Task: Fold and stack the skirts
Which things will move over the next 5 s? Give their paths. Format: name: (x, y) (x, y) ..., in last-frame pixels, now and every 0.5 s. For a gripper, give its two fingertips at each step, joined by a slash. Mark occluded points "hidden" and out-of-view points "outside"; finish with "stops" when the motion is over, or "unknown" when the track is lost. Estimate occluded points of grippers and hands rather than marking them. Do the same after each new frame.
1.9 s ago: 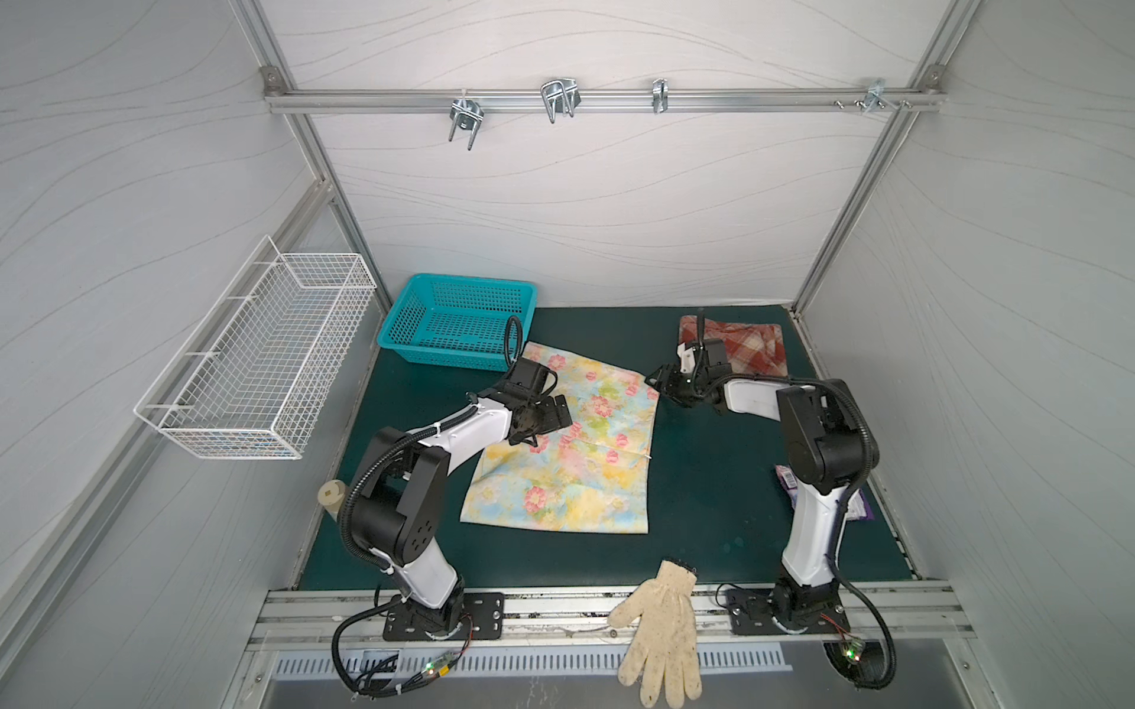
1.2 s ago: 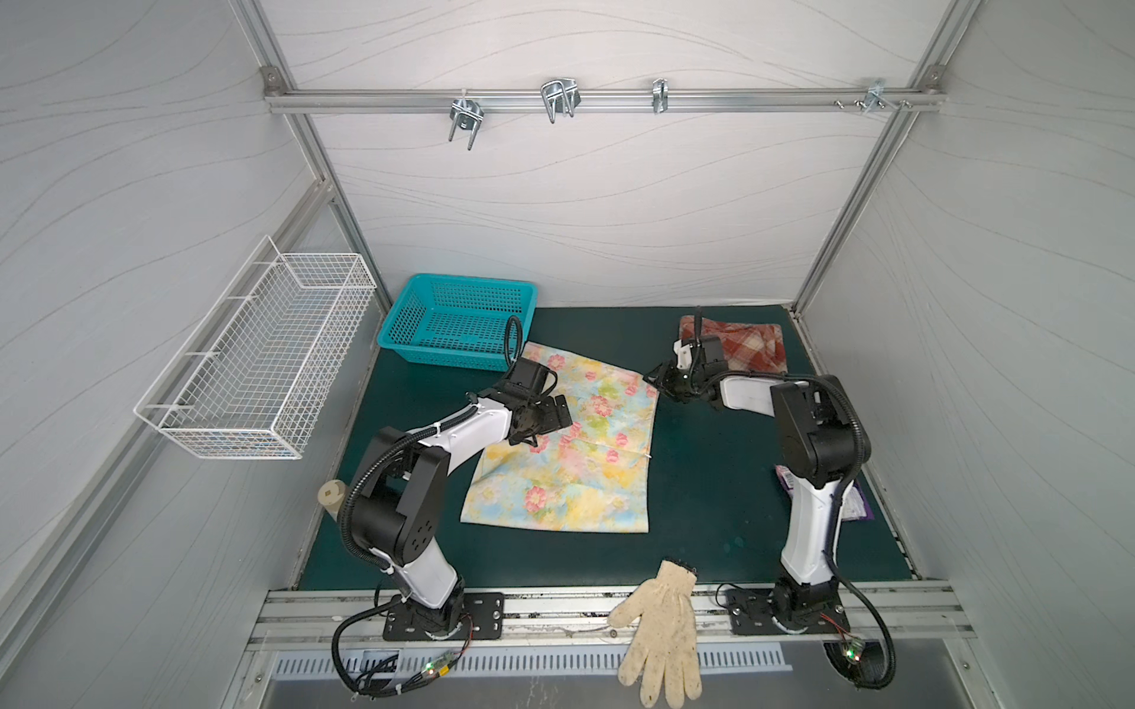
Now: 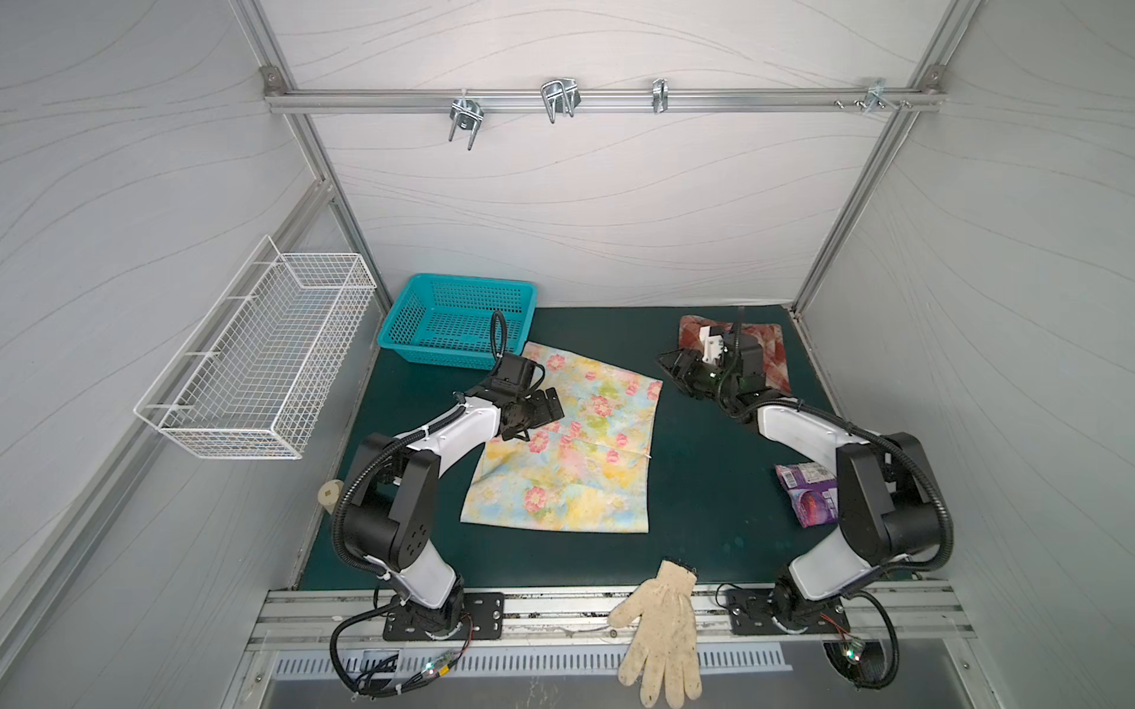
pastel floral skirt: (569, 443) (569, 443) (569, 443) (569, 443) (569, 442) (579, 441) (594, 438) (607, 434) (608, 433) (619, 424) (632, 420)
robot's left gripper: (524, 423)/(560, 409) (526, 423)/(561, 409) (526, 423)/(561, 410) (526, 423)/(561, 410) (524, 424)/(560, 410) (524, 421)/(560, 407) (532, 423)/(566, 410) (551, 431)/(588, 421) (607, 440)/(643, 432) (595, 431)/(631, 421) (552, 427)/(589, 414)
robot's right gripper: (656, 357)/(664, 367) (639, 376)/(664, 392) (636, 374)/(659, 387) (635, 376)/(653, 387) (637, 381)/(637, 381) (647, 372)/(647, 372) (670, 373)/(670, 373) (687, 385)/(687, 385) (688, 376)/(688, 376) (702, 360)/(702, 360) (709, 360)/(709, 360)

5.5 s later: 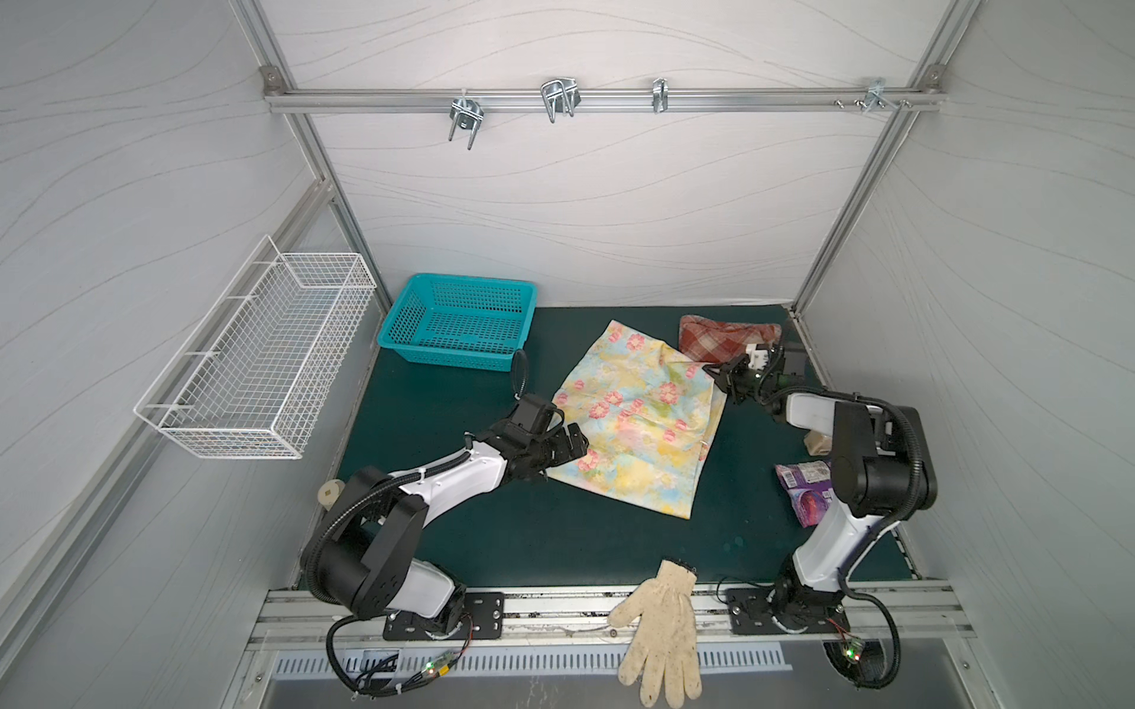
pastel floral skirt: (638, 418) (638, 418) (638, 418) (638, 418) (638, 419) (622, 422) (596, 422) (587, 420) stops
robot's left gripper: (551, 455)/(587, 441) (542, 451)/(577, 436) (530, 457)/(566, 441) (514, 480)/(549, 459) (526, 460)/(544, 447) (523, 458)/(524, 458) (486, 426)/(486, 426) (485, 426)/(485, 426) (484, 423)/(484, 423) (481, 421)/(481, 421) (476, 413)/(476, 413)
robot's right gripper: (705, 368)/(705, 368) (724, 358)/(728, 365) (711, 351)/(739, 368) (661, 438)/(699, 433) (660, 458)/(698, 449) (650, 477)/(688, 460) (603, 529)/(632, 491) (583, 544)/(599, 514) (586, 531)/(598, 512) (589, 520)/(589, 520) (581, 528)/(581, 528)

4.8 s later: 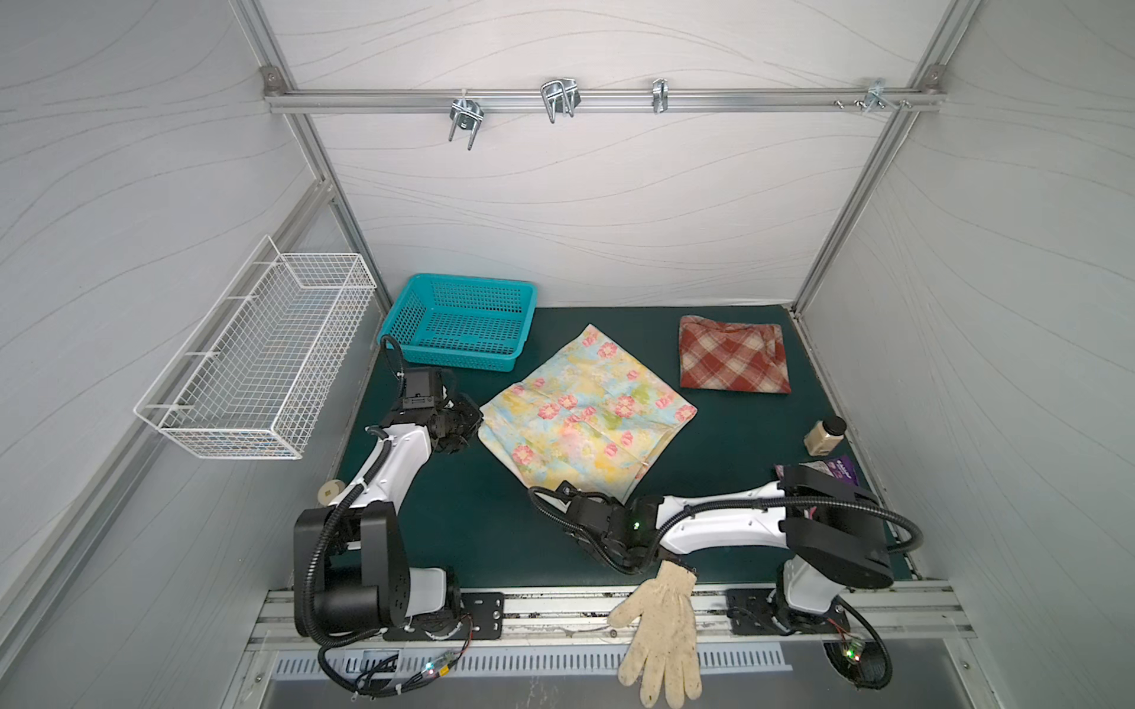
pastel floral skirt: (587, 417) (579, 433) (570, 450) (562, 466) (558, 466) (557, 465) (557, 463) (557, 463) stops
robot's left gripper: (480, 421)/(480, 420) (463, 405)/(463, 405) (462, 394)/(463, 394) (503, 379)/(503, 379) (516, 385)/(516, 385) (518, 385)/(524, 381) (515, 380)/(528, 370) (501, 403)/(522, 387) (478, 432)/(506, 403) stops
robot's right gripper: (590, 523)/(590, 523) (570, 542)/(570, 542) (581, 543)/(581, 543) (622, 507)/(622, 507) (633, 491)/(633, 491) (637, 484)/(637, 484) (636, 475)/(636, 475) (628, 465)/(660, 456) (612, 508)/(647, 493) (607, 521)/(644, 509) (608, 487)/(645, 482)

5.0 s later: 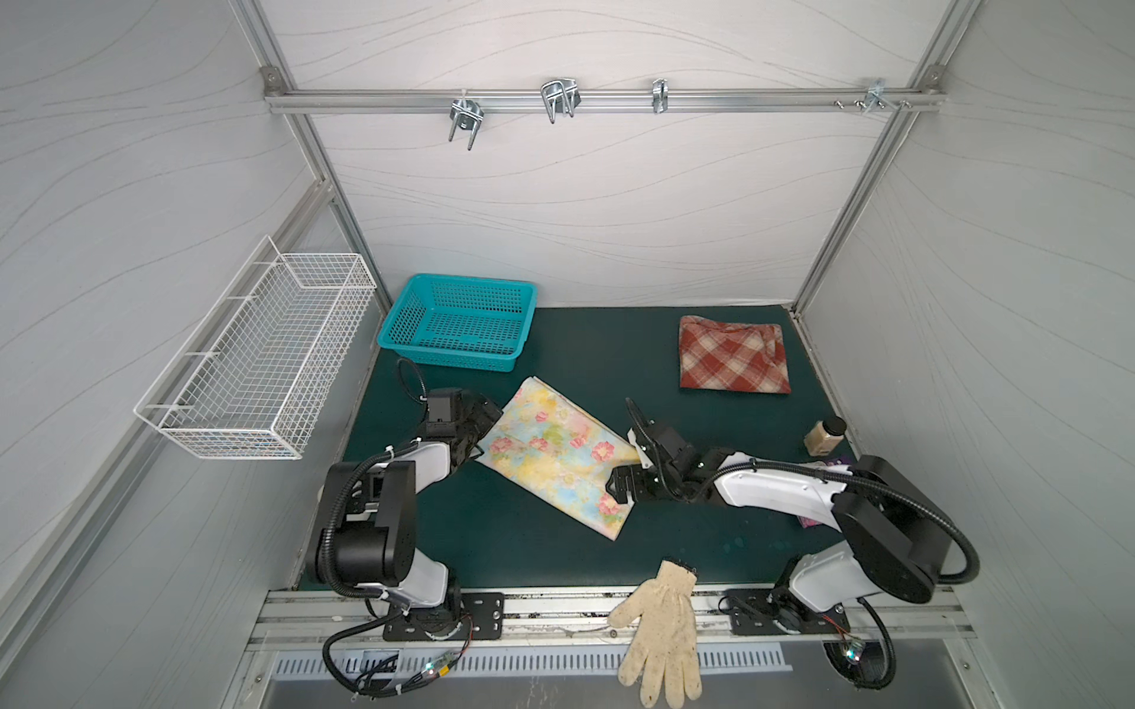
robot's left gripper: (474, 435)/(498, 406) (488, 472)/(515, 444) (481, 444)/(510, 416) (526, 445)/(554, 419) (558, 456)/(583, 431) (555, 470)/(581, 446) (547, 453)/(573, 431) (519, 489)/(543, 461) (512, 488)/(535, 459) (503, 434)/(529, 406) (505, 423)/(528, 396)
robot's right gripper: (608, 487)/(645, 482) (604, 444)/(639, 442) (607, 427)/(642, 422) (602, 489)/(636, 477) (605, 499)/(638, 489) (613, 496)/(647, 487) (591, 437)/(624, 431) (585, 413)/(617, 411) (589, 407)/(619, 406) (603, 396)/(635, 393) (625, 434)/(659, 430)

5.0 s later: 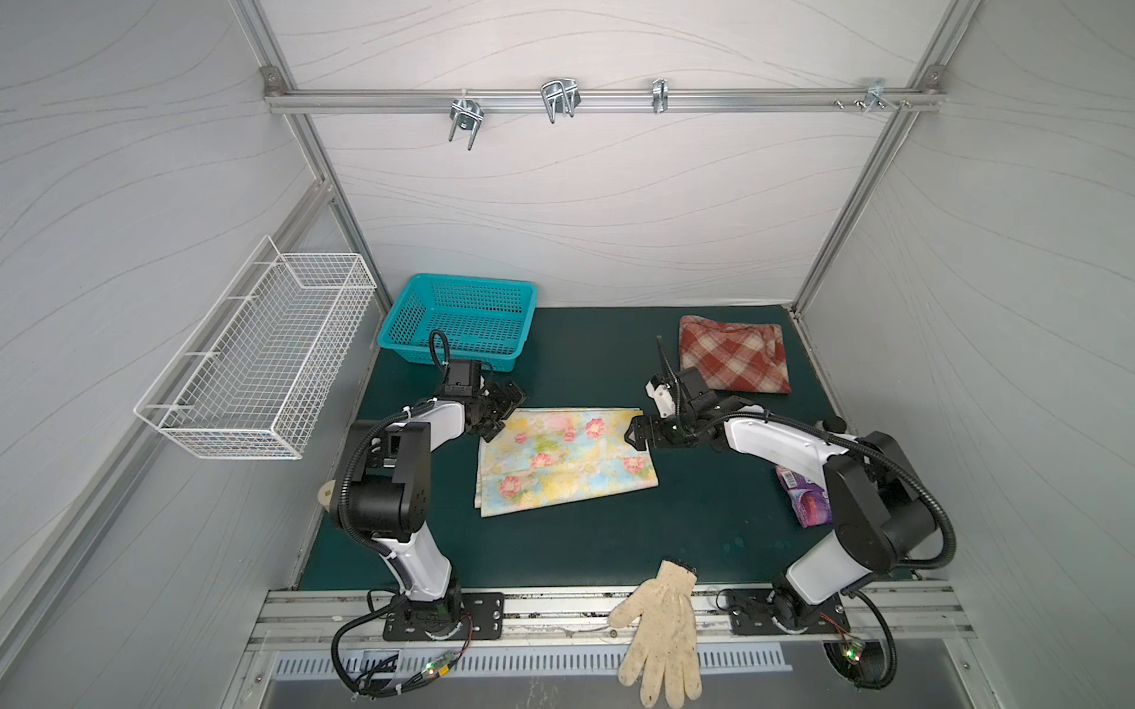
pastel floral skirt: (564, 457) (564, 457) (564, 457) (568, 455) (584, 446) (601, 437) (622, 422) stops
robot's left gripper: (504, 422)/(527, 395) (501, 416)/(524, 389) (518, 449)/(542, 422) (519, 446)/(542, 420) (520, 445)/(543, 420) (553, 445)/(582, 426) (596, 437)/(625, 419) (643, 448)/(669, 430) (646, 459)/(670, 439) (640, 463)/(663, 442) (585, 438)/(611, 417)
robot's right gripper: (626, 437)/(660, 433) (624, 451)/(652, 449) (619, 448)/(646, 448) (620, 446)/(637, 448) (636, 452)/(637, 452) (661, 414)/(662, 414) (669, 396)/(670, 395) (666, 400)/(667, 400) stops

